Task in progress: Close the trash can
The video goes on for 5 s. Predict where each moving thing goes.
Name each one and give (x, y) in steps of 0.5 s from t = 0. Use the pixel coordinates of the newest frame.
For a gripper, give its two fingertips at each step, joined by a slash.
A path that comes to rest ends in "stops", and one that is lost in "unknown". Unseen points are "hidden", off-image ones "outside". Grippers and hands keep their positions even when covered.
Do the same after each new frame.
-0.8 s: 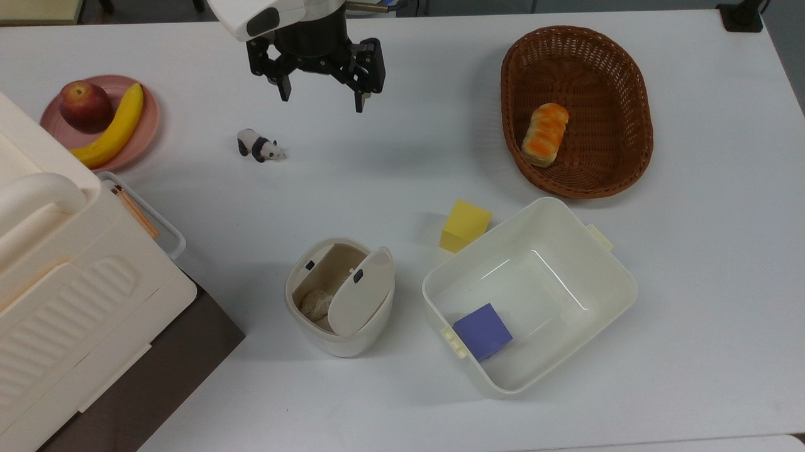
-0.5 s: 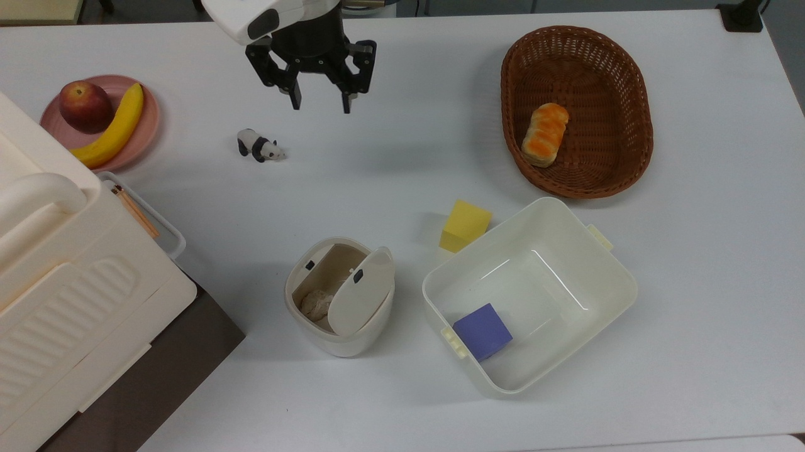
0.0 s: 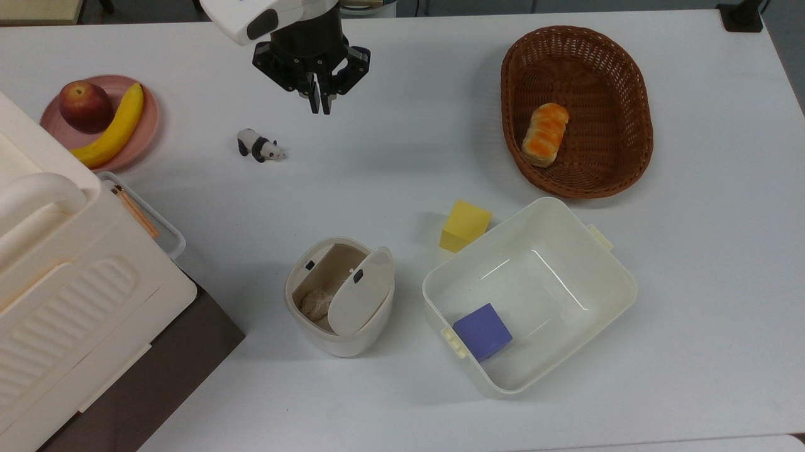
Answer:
white lidded trash can: (340, 298) (340, 298) (340, 298) (340, 298) (340, 298) (340, 298) (342, 298) (356, 296) stops
gripper: (319, 111)/(328, 111) (310, 190)/(320, 191) (348, 259)/(352, 259) (378, 286)/(382, 286) (305, 283)/(310, 283) (309, 271)/(314, 271) (366, 276)/(372, 276) (363, 284)/(369, 284) (349, 270)/(356, 270) (351, 301)/(358, 301) (357, 286)/(364, 286)

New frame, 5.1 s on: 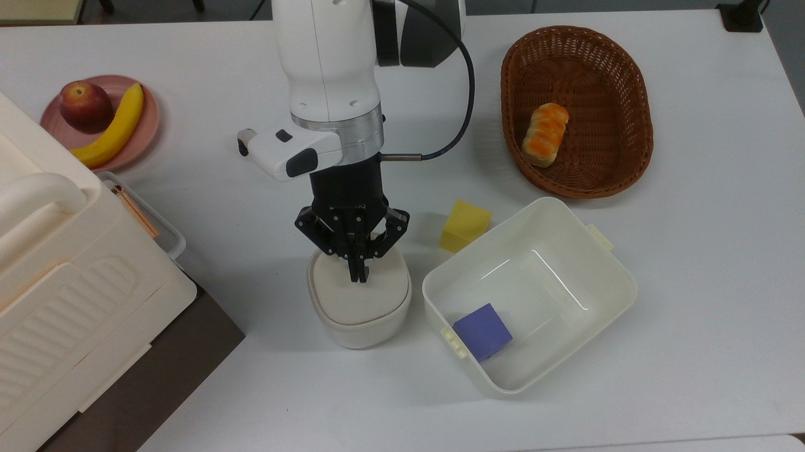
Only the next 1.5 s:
gripper: (358, 281)/(364, 281) (361, 270)/(367, 270) (362, 269)/(367, 269) (350, 191)/(378, 192)

